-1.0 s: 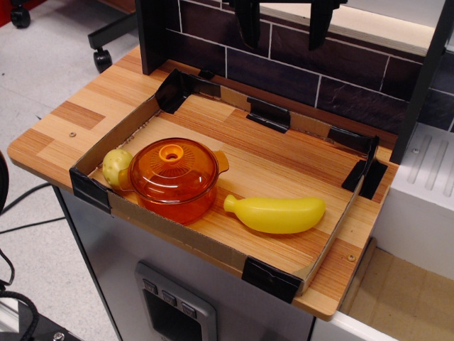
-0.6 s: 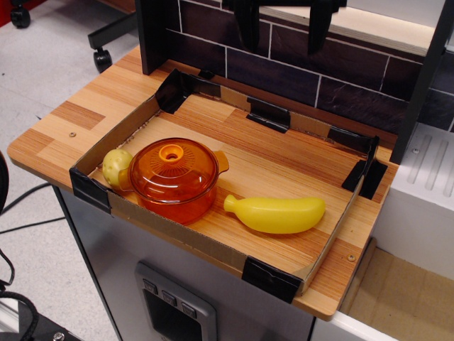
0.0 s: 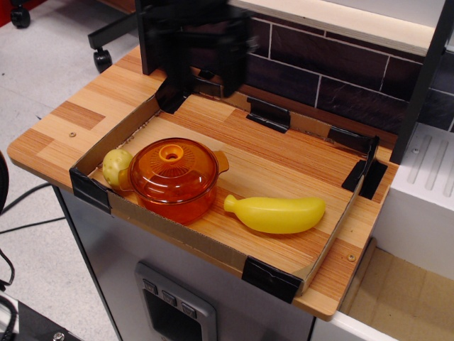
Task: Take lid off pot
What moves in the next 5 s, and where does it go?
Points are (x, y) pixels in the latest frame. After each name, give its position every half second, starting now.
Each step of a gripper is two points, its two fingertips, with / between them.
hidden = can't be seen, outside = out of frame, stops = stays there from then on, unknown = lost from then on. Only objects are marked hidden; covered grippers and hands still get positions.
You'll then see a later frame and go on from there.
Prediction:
orange transparent lid: (174, 170) (174, 170) (174, 170) (175, 171) (181, 175) (189, 147) (202, 100) (256, 127) (299, 148) (300, 158) (302, 164)
black robot gripper: (181, 88)/(229, 95) (147, 132)/(190, 145) (154, 148)/(194, 164) (157, 155)/(194, 170) (162, 163)/(184, 172) (169, 134)/(193, 142) (181, 85)/(208, 91) (241, 115)/(267, 118) (286, 138)/(312, 142) (284, 148)/(314, 153) (264, 151)/(314, 161)

